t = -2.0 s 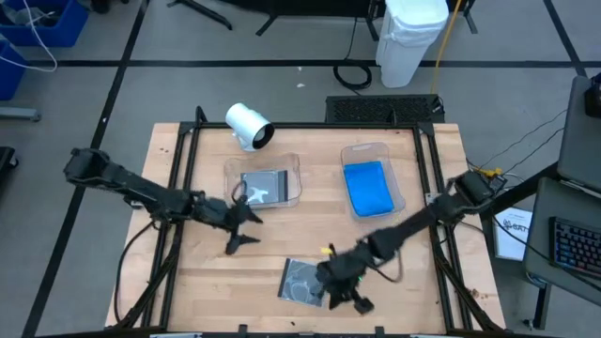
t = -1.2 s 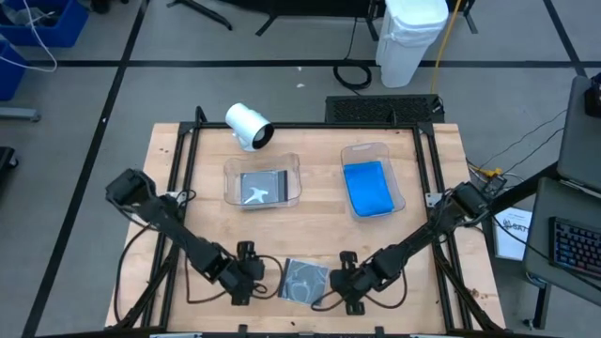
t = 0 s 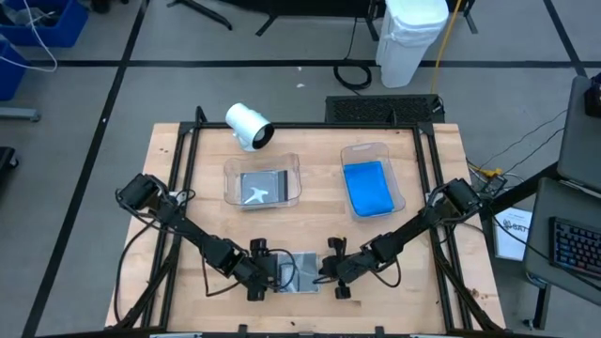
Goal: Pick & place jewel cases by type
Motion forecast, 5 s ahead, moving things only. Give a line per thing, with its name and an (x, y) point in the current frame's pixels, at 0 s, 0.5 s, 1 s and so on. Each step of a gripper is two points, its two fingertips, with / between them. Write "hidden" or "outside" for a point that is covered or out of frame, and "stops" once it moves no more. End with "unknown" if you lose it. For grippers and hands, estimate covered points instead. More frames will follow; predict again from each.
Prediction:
clear jewel case with black spine: (296, 272) (298, 269) (302, 274) (304, 274) (304, 268) (303, 260) (304, 261) (303, 264) (302, 271) stops
robot's left gripper: (278, 260)/(278, 280) (279, 259)/(280, 278) (292, 257)/(293, 276) (285, 239)/(288, 257) (284, 243)/(286, 260) (286, 273)/(282, 292) (282, 244)/(282, 262) (282, 247)/(283, 265) (278, 277)/(272, 296) (274, 265)/(268, 283) (275, 247)/(270, 265)
robot's right gripper: (313, 267)/(313, 267) (320, 266)/(320, 266) (322, 274)/(322, 274) (322, 314)/(322, 314) (323, 274)/(323, 274) (310, 278)/(310, 278) (324, 287)/(324, 287) (323, 274)/(323, 274) (324, 273)/(324, 273) (326, 283)/(326, 283) (336, 278)/(336, 278)

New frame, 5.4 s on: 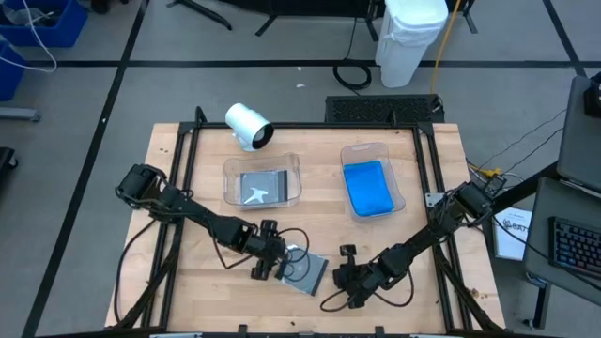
clear jewel case with black spine: (301, 269) (301, 269) (293, 264) (292, 262) (285, 261) (285, 261) (289, 263) (289, 262) (284, 261) (278, 260) (276, 258)
robot's left gripper: (281, 245)/(278, 263) (281, 245)/(278, 263) (282, 244)/(280, 262) (274, 244)/(271, 263) (263, 239)/(258, 257) (256, 236)/(252, 253) (274, 248)/(269, 265) (272, 246)/(268, 264) (270, 245)/(266, 263) (272, 245)/(267, 263) (277, 246)/(273, 264)
robot's right gripper: (335, 278)/(335, 278) (326, 282)/(323, 266) (313, 269)/(312, 257) (317, 280)/(314, 267) (317, 279)/(314, 267) (315, 275)/(312, 263) (315, 267)/(312, 255) (306, 259)/(304, 247) (296, 259)/(296, 246) (293, 260)/(292, 247) (280, 250)/(279, 237)

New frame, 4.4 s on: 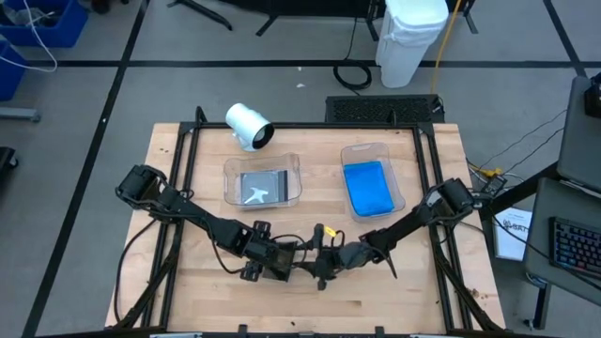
robot's right gripper: (293, 258)/(292, 245) (282, 253)/(281, 240) (278, 247)/(276, 234) (269, 250)/(267, 237) (267, 249)/(266, 236) (269, 253)/(268, 239) (291, 260)/(287, 246) (292, 254)/(288, 241) (291, 252)/(286, 239) (287, 249)/(282, 237) (288, 254)/(287, 251)

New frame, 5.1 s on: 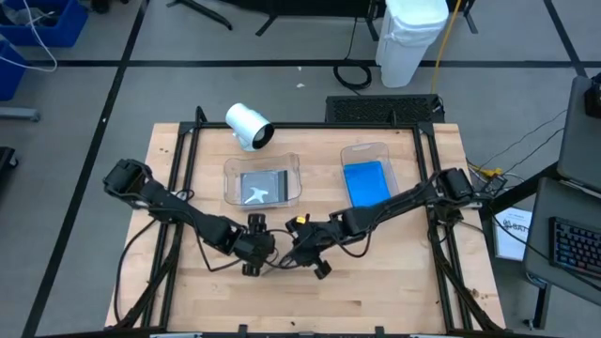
clear jewel case with black spine: (278, 257) (288, 246) (309, 222) (332, 204) (347, 205) (362, 210) (362, 214) (364, 209) (366, 203) (364, 202) (361, 208)
robot's left gripper: (272, 236)/(270, 255) (264, 237)/(261, 258) (243, 220)/(241, 242) (233, 205)/(232, 226) (230, 199)/(231, 220) (229, 198)/(231, 219) (228, 191)/(232, 210) stops
robot's right gripper: (289, 257)/(288, 256) (301, 241)/(301, 240) (326, 215)/(325, 214) (357, 200)/(357, 199) (369, 202)/(369, 201) (380, 209)/(380, 207) (380, 211)/(379, 210) (387, 207)/(386, 206) (384, 202)/(384, 201) (382, 204)/(382, 203) (380, 208)/(380, 206)

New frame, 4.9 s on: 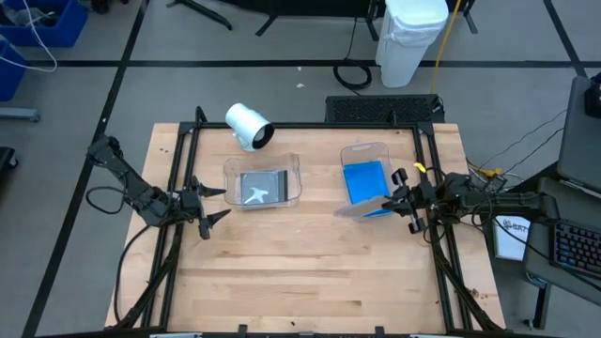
clear jewel case with black spine: (362, 207) (360, 210) (359, 207) (357, 200) (358, 188) (352, 181) (315, 191) (279, 195) (268, 190) (270, 181) (271, 182)
robot's right gripper: (380, 207)/(380, 206) (379, 210)/(378, 209) (378, 208)/(378, 207) (376, 202)/(376, 201) (375, 189)/(375, 188) (375, 184)/(375, 183) (340, 187)/(340, 186) (301, 194)/(301, 193) (276, 188)/(276, 187) (276, 172)/(276, 171) (277, 173)/(277, 171)

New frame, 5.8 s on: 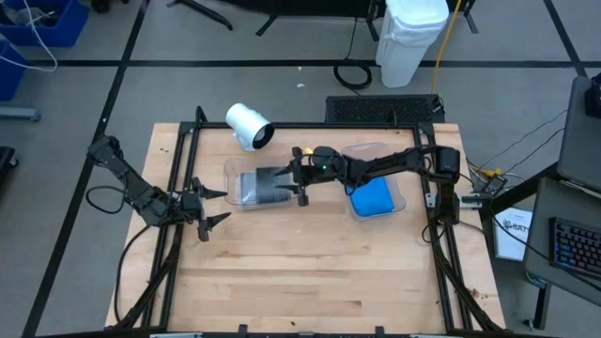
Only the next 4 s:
clear plastic container: (372, 181) (372, 181) (372, 181) (372, 181) (372, 181) (372, 181) (372, 181) (372, 181) (378, 197)
blue case: (368, 189) (368, 189) (368, 189) (368, 189) (368, 189) (368, 189) (368, 189) (368, 189) (376, 206)
robot's right gripper: (275, 183)/(274, 174) (274, 193)/(272, 183) (277, 195)/(276, 186) (302, 194)/(300, 185) (340, 189)/(339, 180) (361, 192)/(360, 183) (357, 180)/(357, 180) (357, 185)/(357, 185) (365, 205)/(365, 205)

